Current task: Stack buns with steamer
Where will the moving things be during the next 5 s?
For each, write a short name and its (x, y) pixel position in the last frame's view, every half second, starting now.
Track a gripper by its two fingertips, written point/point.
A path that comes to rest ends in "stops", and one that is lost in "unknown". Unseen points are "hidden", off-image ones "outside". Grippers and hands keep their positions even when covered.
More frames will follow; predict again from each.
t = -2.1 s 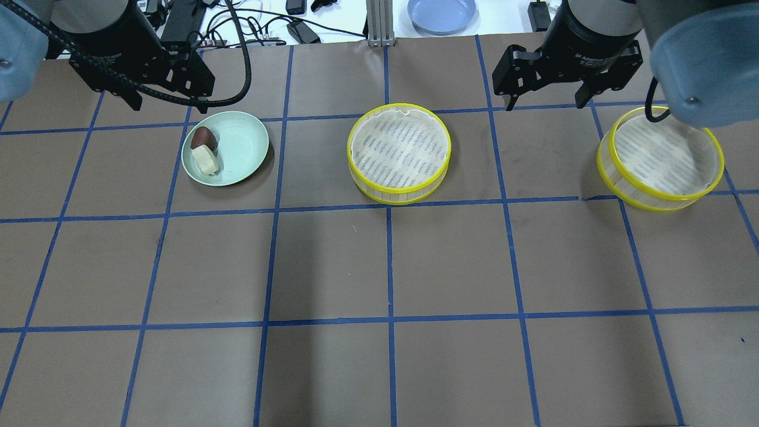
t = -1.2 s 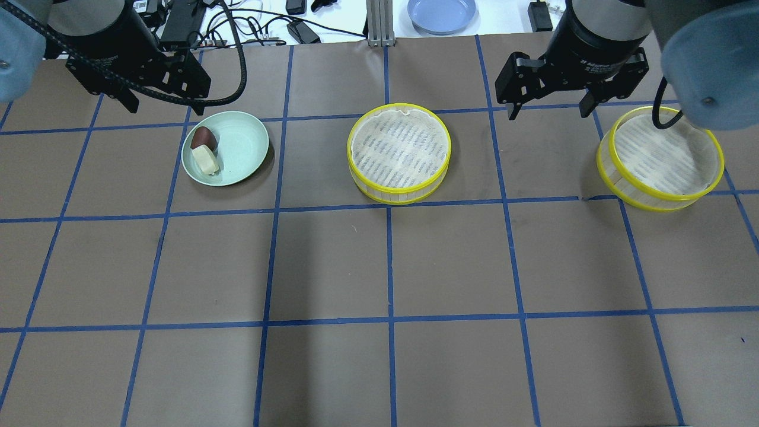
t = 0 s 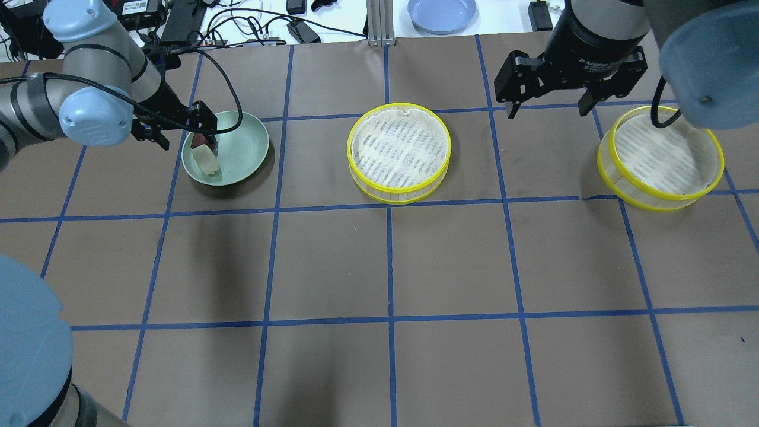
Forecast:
white bun: (205, 160) (205, 160) (205, 162) (205, 145) (247, 112) (329, 118) (366, 142) (387, 150) (399, 148) stops
yellow-rimmed steamer tray: (661, 158) (661, 158) (661, 158) (661, 158) (661, 158) (661, 158) (661, 158) (661, 158) (661, 158) (661, 162) (647, 149)
robot's left gripper: (173, 146)/(214, 140) (185, 164)/(221, 158) (198, 167)/(219, 163) (205, 137)/(209, 136) (266, 111)/(269, 109) (352, 117)/(354, 115) (377, 139)/(386, 131) (361, 142)/(393, 114) (300, 126)/(337, 106) (234, 127)/(275, 121) (199, 134)/(238, 137)
robot's right gripper: (512, 113)/(578, 111) (512, 113)/(577, 111) (512, 113)/(578, 111) (530, 107)/(595, 103) (604, 99)/(668, 93) (707, 109)/outside (734, 124)/outside (705, 136)/(745, 128) (697, 145)/(724, 139) (701, 148)/(712, 145) (708, 135)/(712, 134)

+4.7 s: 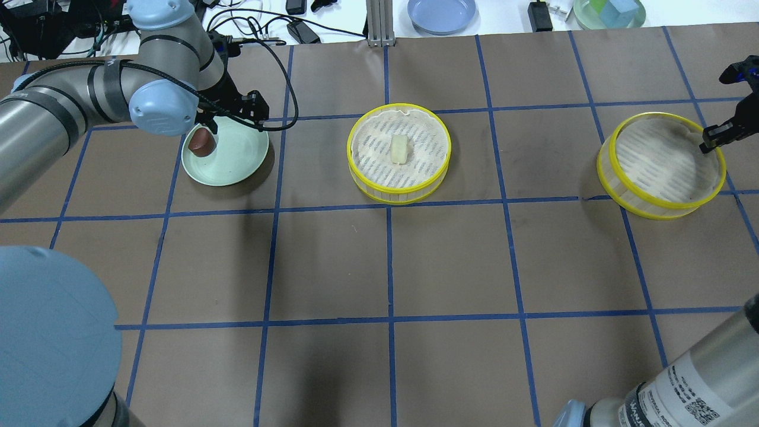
brown bun: (202, 144) (202, 144) (202, 144) (202, 144) (202, 139) (202, 124) (236, 104) (282, 89) (318, 89) (345, 99) (371, 109)
yellow-rimmed steamer tray: (662, 165) (635, 137) (601, 119) (512, 110) (423, 114) (406, 131) (405, 136) stops
robot's left gripper: (219, 131)/(259, 129) (186, 132)/(224, 138) (184, 132)/(218, 140) (194, 139)/(223, 146) (200, 138)/(211, 140) (203, 122)/(208, 122) (241, 98)/(244, 97) (279, 85)/(283, 83) (315, 86)/(318, 84) (343, 96)/(346, 93) (378, 114)/(383, 108)
robot's right gripper: (706, 147)/(710, 146) (697, 120)/(700, 119) (626, 99)/(630, 98) (516, 100)/(521, 100) (465, 122)/(469, 123) (459, 132)/(463, 133) (459, 139)/(463, 140) (455, 139)/(458, 139) (452, 138)/(456, 138) (444, 127)/(473, 131) (489, 103)/(541, 102)

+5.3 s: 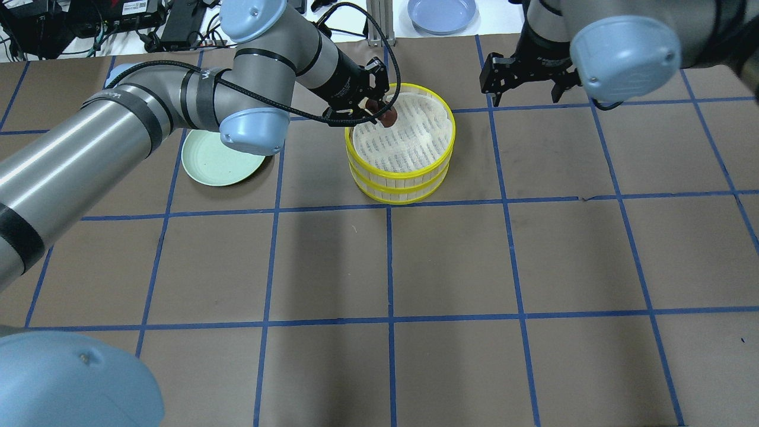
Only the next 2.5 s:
brown bun: (385, 114) (379, 133) (373, 151) (379, 146) stops
robot's left gripper: (374, 123)/(392, 104) (353, 117)/(387, 86) (303, 113)/(345, 92) (218, 106)/(268, 97) (163, 120)/(220, 118) (156, 125)/(214, 122)
robot's right gripper: (509, 97)/(568, 91) (512, 101)/(576, 93) (514, 110)/(579, 103) (514, 114)/(579, 108) stops

